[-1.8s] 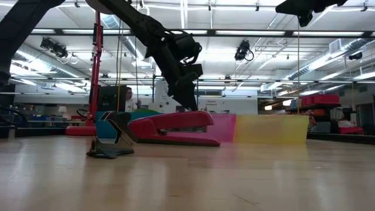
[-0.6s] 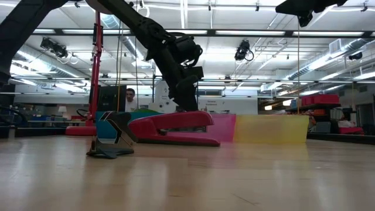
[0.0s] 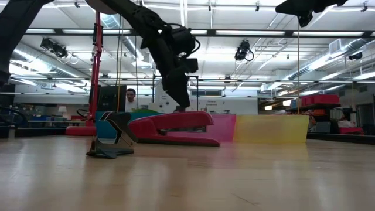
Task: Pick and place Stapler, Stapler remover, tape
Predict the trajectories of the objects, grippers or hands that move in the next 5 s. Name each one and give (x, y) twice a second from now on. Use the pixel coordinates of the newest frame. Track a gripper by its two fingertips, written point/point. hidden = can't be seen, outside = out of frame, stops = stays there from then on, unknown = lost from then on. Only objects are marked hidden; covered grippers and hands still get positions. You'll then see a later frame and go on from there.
red stapler: (173, 129) (173, 129) (173, 129) (173, 129) (173, 129) (173, 129) (173, 129) (173, 129) (183, 114) (198, 88) (211, 57)
robot's left gripper: (187, 108)/(190, 106) (191, 86)/(191, 81) (185, 79)/(177, 72) (179, 78)/(167, 70) (161, 106)/(152, 102) (151, 127)/(142, 127) (152, 131)/(143, 130) (151, 130)/(144, 130) (159, 120)/(153, 119) (183, 79)/(178, 76) (198, 39)/(195, 33)

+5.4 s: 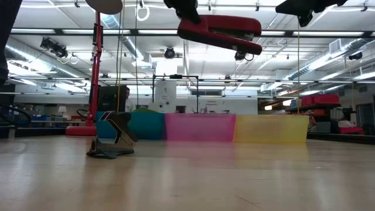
red stapler: (219, 33) (217, 36) (213, 40) (210, 44) (210, 44) stops
robot's left gripper: (202, 27)/(199, 21) (202, 30)/(198, 25) (200, 33)/(195, 30) (196, 35)/(191, 32) stops
robot's right gripper: (276, 10)/(276, 11) (274, 5)/(274, 5) outside/(269, 1) (256, 11)/(254, 22) outside/(251, 14) (248, 8)/(245, 21) (235, 34)/(232, 44) (232, 28)/(229, 39) (229, 33)/(226, 45) (225, 41)/(223, 51) (223, 48)/(221, 58)

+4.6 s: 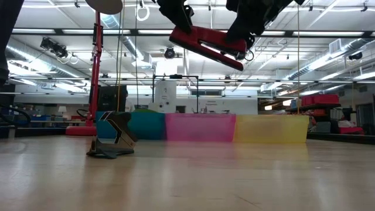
red stapler: (208, 46) (208, 46) (207, 47) (207, 49) (210, 50) (227, 56) (244, 70) (255, 89) (257, 99) (258, 106) (258, 108)
robot's left gripper: (195, 36)/(190, 32) (195, 36)/(190, 32) (194, 37)/(190, 32) (196, 35)/(191, 30) (194, 32)/(188, 26) outside outside stops
robot's right gripper: (225, 42)/(223, 53) (223, 49)/(221, 58) (222, 50)/(221, 56) (223, 51)/(222, 56) (226, 53)/(225, 57) (240, 54)/(240, 58) (254, 71)/(256, 73) (263, 87)/(267, 88) (267, 106)/(270, 107) (265, 108)/(269, 110) (266, 115)/(270, 116)

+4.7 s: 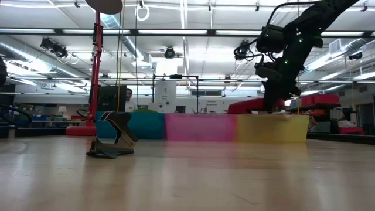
red stapler: (258, 109) (258, 108) (257, 106) (261, 107) (266, 125) (267, 130) stops
robot's left gripper: outside outside outside outside outside outside (172, 23)/(164, 10) (167, 40)/(158, 28) (168, 33)/(160, 18) (163, 33)/(162, 11) (138, 26)/(114, 4)
robot's right gripper: (264, 110)/(268, 111) (265, 115)/(270, 116) (266, 110)/(270, 112) (269, 109)/(273, 110) (262, 105)/(269, 108) (255, 97)/(262, 102) (258, 71)/(263, 78) (258, 67)/(262, 75) (262, 52)/(258, 63) (268, 41)/(260, 53) (271, 38)/(262, 51)

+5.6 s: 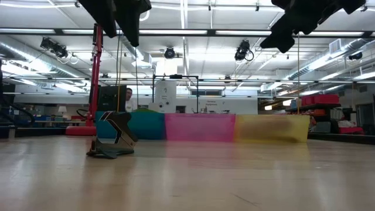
black staple remover: (114, 135) (114, 135) (114, 135) (114, 135) (114, 135) (114, 135) (114, 135) (115, 135) (118, 132) (122, 127) (133, 115)
robot's left gripper: (135, 46)/(113, 37) (118, 87)/(93, 80) (111, 112)/(77, 111) (122, 109)/(92, 115) (121, 108)/(85, 122) (128, 95)/(92, 116) (133, 102)/(98, 124) (125, 107)/(107, 118) (116, 110)/(107, 116) (112, 113)/(112, 113) (126, 93)/(126, 93)
robot's right gripper: (273, 32)/(263, 46) (273, 28)/(262, 43) (272, 27)/(262, 42) (267, 18)/(258, 35) stops

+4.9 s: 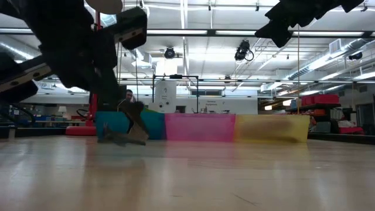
black staple remover: (125, 124) (162, 94) (199, 73) (212, 71) (208, 81) (203, 88) (198, 95) (194, 101) (193, 108) (192, 111) hidden
robot's left gripper: (120, 102)/(120, 102) (148, 73)/(148, 73) (191, 57)/(191, 57) (206, 57)/(206, 57) (202, 71)/(202, 71) (196, 77)/(196, 77) (190, 78)/(190, 78) (192, 95)/(192, 95) (190, 106)/(190, 106) (191, 104)/(191, 107) (191, 101)/(190, 106)
robot's right gripper: (267, 19)/(257, 35) (267, 19)/(257, 35) (263, 26)/(256, 34) (275, 20)/(275, 21) (285, 18)/(285, 18) (293, 12)/(293, 12) (293, 17)/(293, 17) (294, 20)/(294, 20) stops

